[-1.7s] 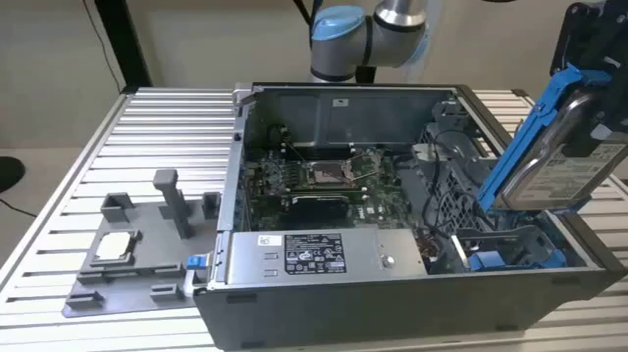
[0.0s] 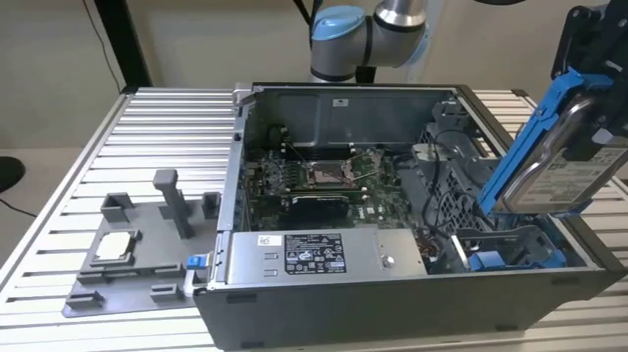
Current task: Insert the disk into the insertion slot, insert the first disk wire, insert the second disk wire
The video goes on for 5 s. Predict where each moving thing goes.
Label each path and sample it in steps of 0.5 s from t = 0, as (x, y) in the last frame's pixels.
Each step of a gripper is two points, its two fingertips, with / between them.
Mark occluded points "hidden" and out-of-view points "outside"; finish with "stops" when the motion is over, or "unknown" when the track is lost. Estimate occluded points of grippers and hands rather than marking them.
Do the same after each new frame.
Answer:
hard disk in blue caddy: (571, 148) (571, 148) (570, 149) (566, 154) (561, 161) (557, 170) (554, 177) (554, 178) (551, 180) (548, 184) (544, 189)
gripper: (563, 145)/(563, 145) (563, 146)/(563, 146) (563, 146)/(563, 146) (559, 152)/(559, 152) (553, 159)/(553, 159) (548, 168)/(548, 168) (544, 175)/(544, 175) (544, 175)/(544, 175) (541, 177)/(541, 177) (537, 181)/(537, 181) (534, 186)/(534, 186)

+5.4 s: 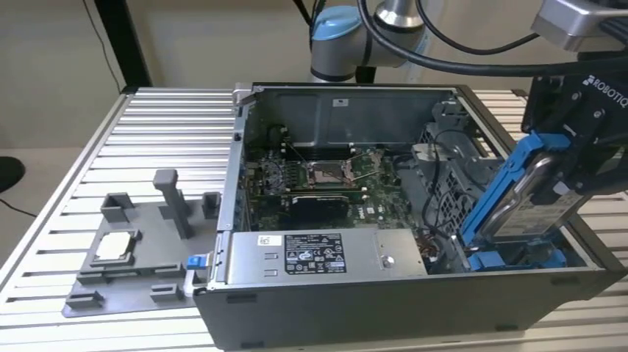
hard disk in blue caddy: (542, 193) (539, 196) (537, 199) (534, 202) (532, 204) (531, 206) (520, 222) (491, 260) (486, 268) stops
gripper: (532, 189)/(532, 189) (529, 193)/(529, 193) (527, 196)/(527, 196) (525, 199)/(525, 199) (522, 203)/(522, 203) (520, 205)/(520, 205) (520, 205)/(520, 205) (505, 168)/(554, 231) stops

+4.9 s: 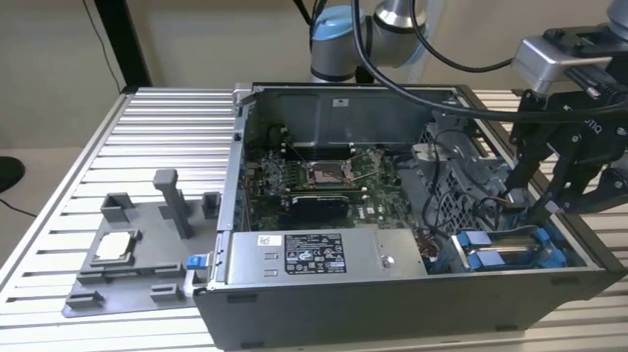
gripper: (508, 166)/(555, 228) (506, 165)/(551, 226) (504, 166)/(548, 227) (504, 166)/(548, 227) (504, 166)/(548, 227) (504, 167)/(547, 227) (504, 169)/(547, 229) (501, 171)/(542, 230) stops

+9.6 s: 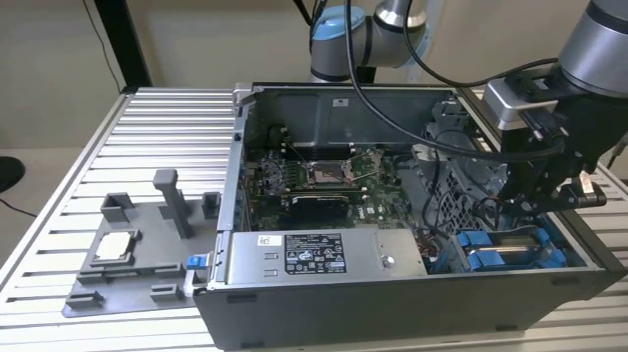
gripper: (498, 173)/(535, 229) (498, 172)/(536, 228) (500, 172)/(538, 229) (501, 174)/(540, 231) (514, 207)/(514, 207) (514, 207)/(514, 207) (514, 207)/(514, 207) (514, 207)/(514, 207) (512, 207)/(512, 207) (514, 210)/(514, 210) (521, 213)/(521, 213)

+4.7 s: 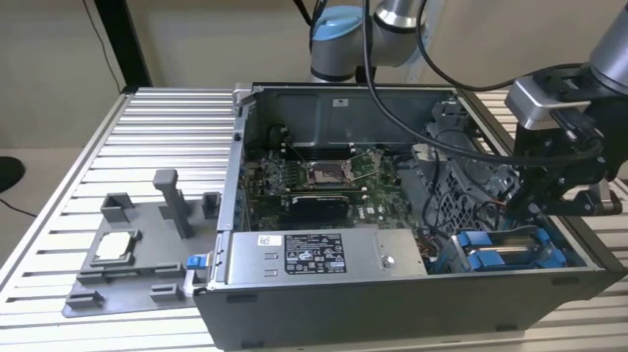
gripper: (517, 211)/(517, 211) (522, 213)/(522, 213) (522, 213)/(522, 213) (523, 213)/(523, 213) (522, 214)/(522, 214) (522, 214)/(522, 214) (524, 215)/(524, 215) (527, 217)/(527, 217) (527, 218)/(527, 218) (527, 220)/(527, 220) (527, 223)/(527, 223)

